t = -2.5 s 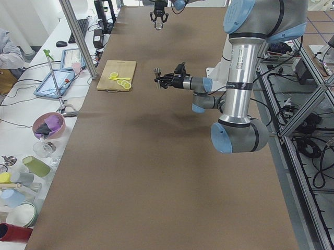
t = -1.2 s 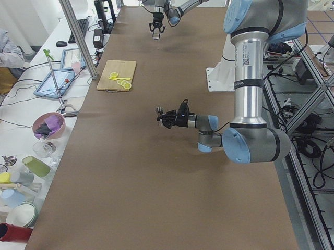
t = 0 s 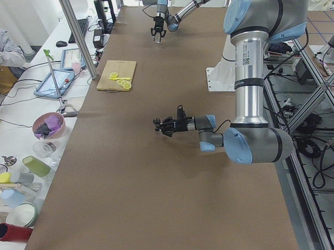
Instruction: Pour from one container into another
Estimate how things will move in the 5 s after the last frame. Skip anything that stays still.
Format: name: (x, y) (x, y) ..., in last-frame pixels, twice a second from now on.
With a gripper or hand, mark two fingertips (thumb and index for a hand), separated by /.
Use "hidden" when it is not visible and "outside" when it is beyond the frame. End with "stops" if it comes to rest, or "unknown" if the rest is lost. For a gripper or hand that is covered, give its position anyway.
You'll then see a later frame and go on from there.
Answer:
steel jigger: (157, 126) (160, 127) (163, 127) (165, 128) (166, 129) stops
robot's left gripper: (156, 129)/(156, 127) (160, 128)/(160, 125) (162, 129)/(162, 126) (163, 130)/(163, 127) (164, 131)/(164, 128) (164, 131)/(164, 128) (165, 131)/(165, 129) (165, 132)/(165, 128) (171, 134)/(171, 123) (180, 134)/(183, 122) (180, 144)/(183, 132)
robot's right gripper: (160, 44)/(155, 44) (162, 45)/(157, 45) (162, 46)/(157, 45) (162, 48)/(157, 47) (163, 48)/(156, 47) (165, 48)/(156, 47) (165, 47)/(156, 46) (164, 44)/(155, 43) (160, 38)/(151, 36) (154, 29)/(145, 27) (144, 18)/(138, 15)

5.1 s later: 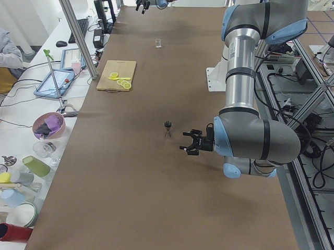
person's hand: outside outside outside outside outside (3, 54)/(3, 59) (9, 50)/(9, 55) (27, 42)/(27, 45) (50, 31)/(52, 32) (68, 23)/(71, 22) (68, 23)/(71, 22)
robot's left gripper: (180, 147)/(183, 134) (175, 157)/(177, 143) (171, 165)/(172, 151) (174, 171)/(175, 157) (173, 166)/(175, 152) (165, 157)/(168, 142) (168, 167)/(168, 151) (167, 179)/(169, 163) (155, 186)/(161, 168) (158, 188)/(164, 170) (169, 180)/(171, 160)
robot's right gripper: (143, 17)/(138, 14) (141, 12)/(139, 9) (145, 12)/(146, 7) (152, 13)/(154, 8) (157, 10)/(160, 6) (159, 5)/(162, 1) (158, 3)/outside (159, 3)/outside (161, 2)/outside outside outside

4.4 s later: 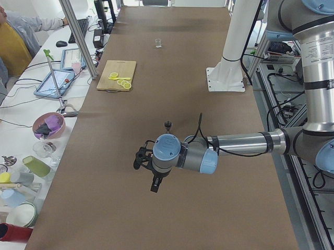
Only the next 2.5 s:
robot's left gripper: (156, 187)/(162, 169) (169, 183)/(171, 163) (168, 179)/(169, 158) (168, 188)/(168, 168) (167, 191)/(168, 170) (166, 192)/(167, 171)

